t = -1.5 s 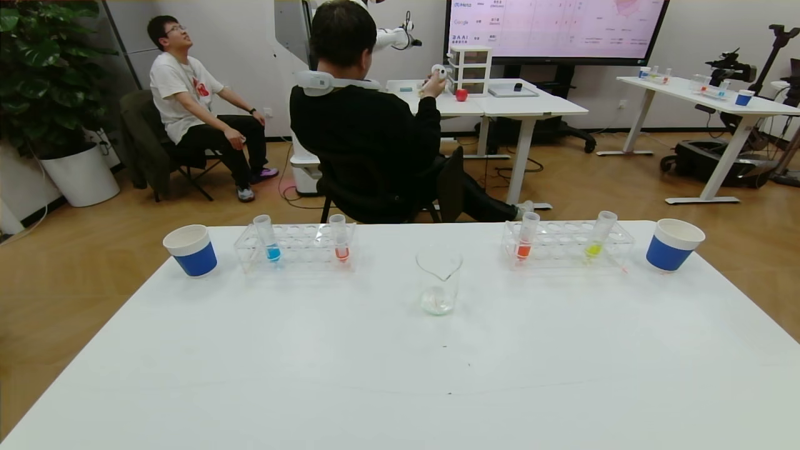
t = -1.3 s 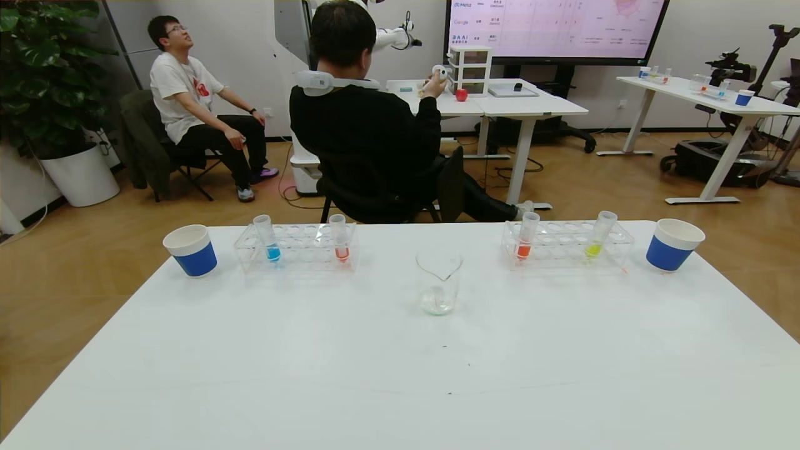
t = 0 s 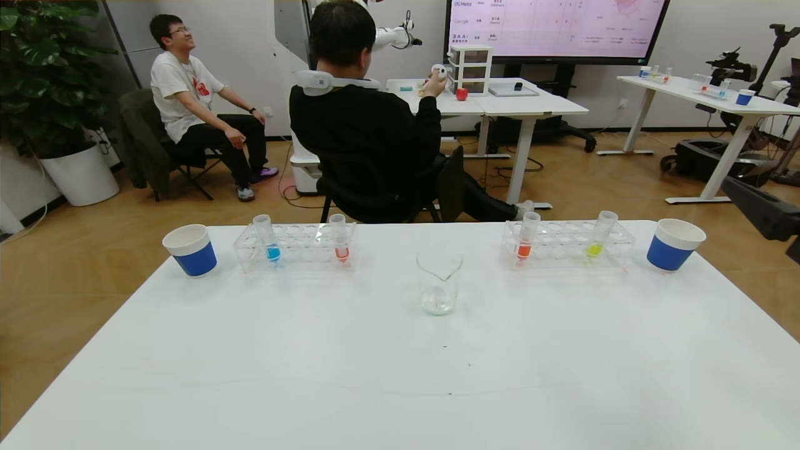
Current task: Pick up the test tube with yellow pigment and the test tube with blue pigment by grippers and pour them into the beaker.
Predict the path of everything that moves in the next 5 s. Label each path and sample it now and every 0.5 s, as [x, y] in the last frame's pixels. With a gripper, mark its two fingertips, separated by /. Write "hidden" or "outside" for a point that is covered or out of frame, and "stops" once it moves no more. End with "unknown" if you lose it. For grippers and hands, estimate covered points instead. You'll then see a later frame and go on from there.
test tube with yellow pigment: [600, 238] [600, 238] [600, 238] [600, 238] [600, 238] [600, 237] [601, 236] [602, 233] [610, 209] [590, 190] [520, 167]
right gripper: [724, 183]/[771, 176] [663, 205]/[713, 200] [602, 228]/[655, 223] [589, 228]/[640, 223] [582, 225]/[631, 220] [580, 221]/[625, 216] [594, 217]/[614, 217] [593, 216]/[614, 216] [600, 192]/[624, 191] [579, 173]/[604, 169] [506, 152]/[534, 146]

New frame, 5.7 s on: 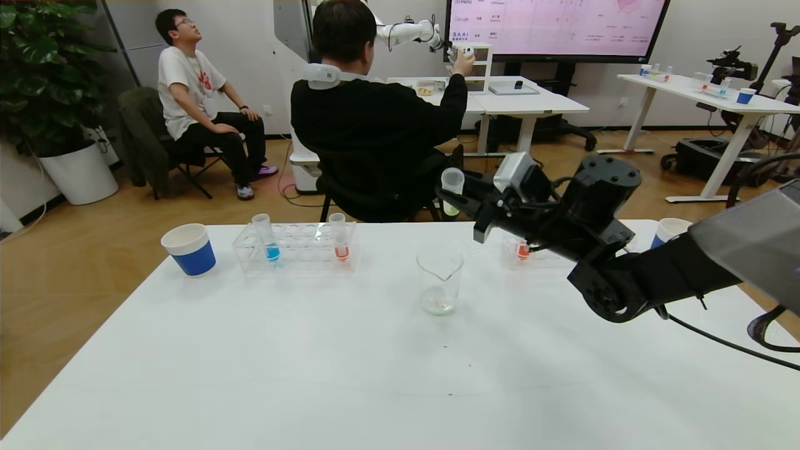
test tube with yellow pigment: [452, 193] [449, 212] [456, 212] [453, 214] [453, 216] [454, 214] [456, 211] [456, 211] [454, 213] [458, 203] [473, 176]
right gripper: [436, 190]/[456, 175] [435, 222]/[443, 197] [444, 222]/[449, 198] [440, 225]/[445, 204] [439, 228]/[443, 208] [441, 226]/[443, 207] [444, 224]/[444, 206] [444, 227]/[442, 209] [441, 232]/[439, 215] [444, 221]/[443, 202] [457, 188]/[462, 165]

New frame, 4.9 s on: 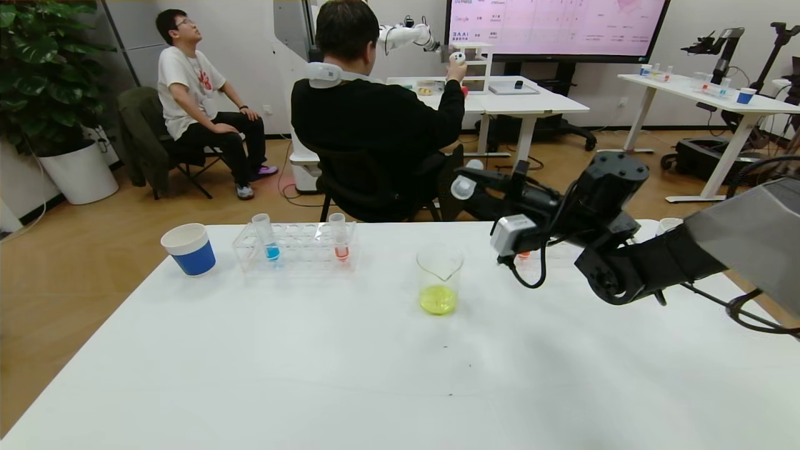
test tube with yellow pigment: [468, 180] [506, 152] [564, 185] [644, 186] [686, 181] [690, 194] [684, 214] [677, 232] [668, 238] stops
right gripper: [452, 194]/[455, 170] [488, 149]/[510, 133] [547, 169]/[575, 160] [630, 166]/[659, 161] [673, 162]/[700, 158] [678, 174]/[704, 172] [675, 191]/[700, 190] [668, 205]/[699, 204] [638, 191]/[691, 186] [609, 136]/[666, 127] [688, 77]/[766, 65]

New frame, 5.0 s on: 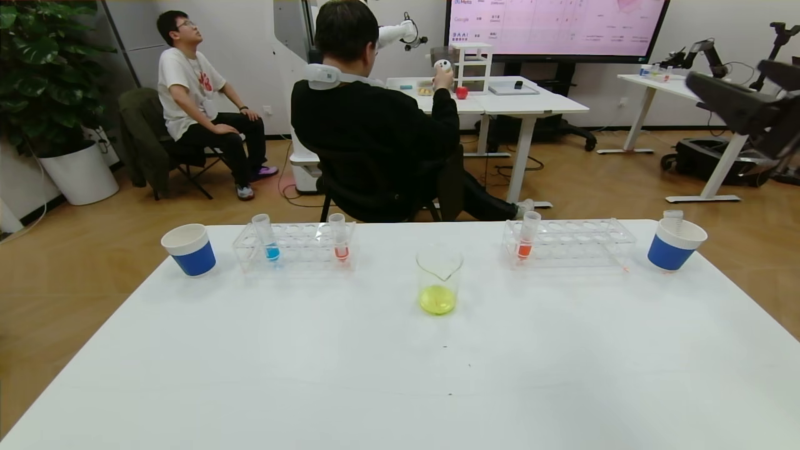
left gripper: outside outside outside outside outside [60, 154]/[152, 164] [168, 174]/[239, 180] [228, 225]/[286, 226] [238, 245]/[294, 245] [243, 227]/[296, 225] [248, 222]/[300, 219]

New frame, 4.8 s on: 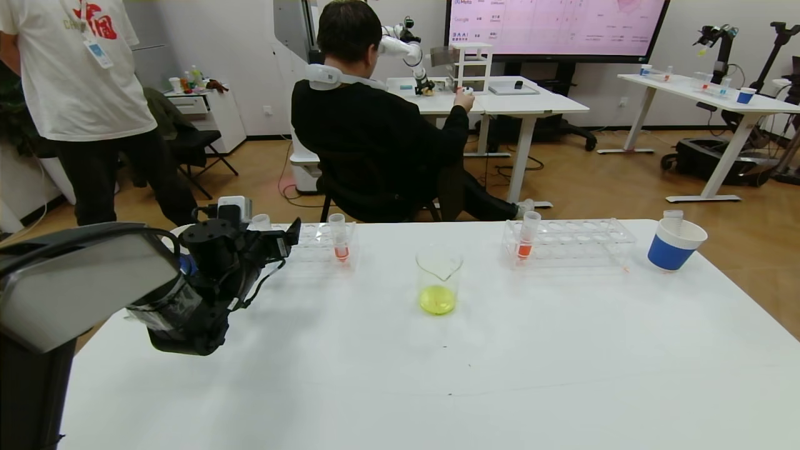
test tube with blue pigment: [268, 240] [268, 240] [268, 240] [268, 240] [268, 235] [264, 211] [284, 187] [342, 168] [403, 177] [424, 201] [423, 211]
left gripper: [248, 221]/[300, 219] [249, 222]/[300, 220] [250, 222]/[300, 220] [253, 223]/[282, 220] [253, 219]/[276, 216] [247, 195]/[273, 192] [267, 169]/[295, 168] [327, 150]/[358, 150] [395, 159]/[423, 169] [424, 187]/[442, 207] [432, 197]/[440, 220]

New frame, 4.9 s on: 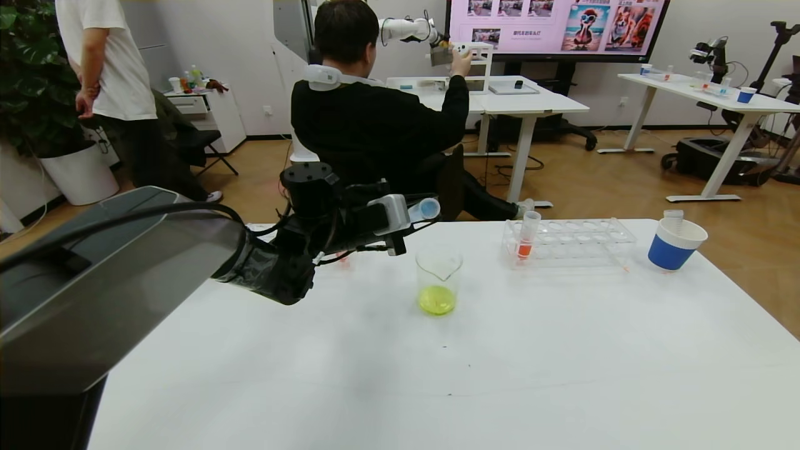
test tube with blue pigment: [422, 210] [429, 214] [435, 219] [432, 218] [430, 219] [428, 216] [426, 214] [426, 215] [423, 186] [396, 157] [360, 141]
left gripper: [431, 196]/[439, 219] [440, 202]/[445, 224] [449, 209]/[451, 230] [449, 210]/[450, 231] [448, 215]/[448, 233] [446, 215]/[445, 232] [445, 215]/[442, 231] [446, 216]/[443, 231] [440, 176]/[440, 197] [397, 139]/[413, 156] [350, 125]/[372, 126]

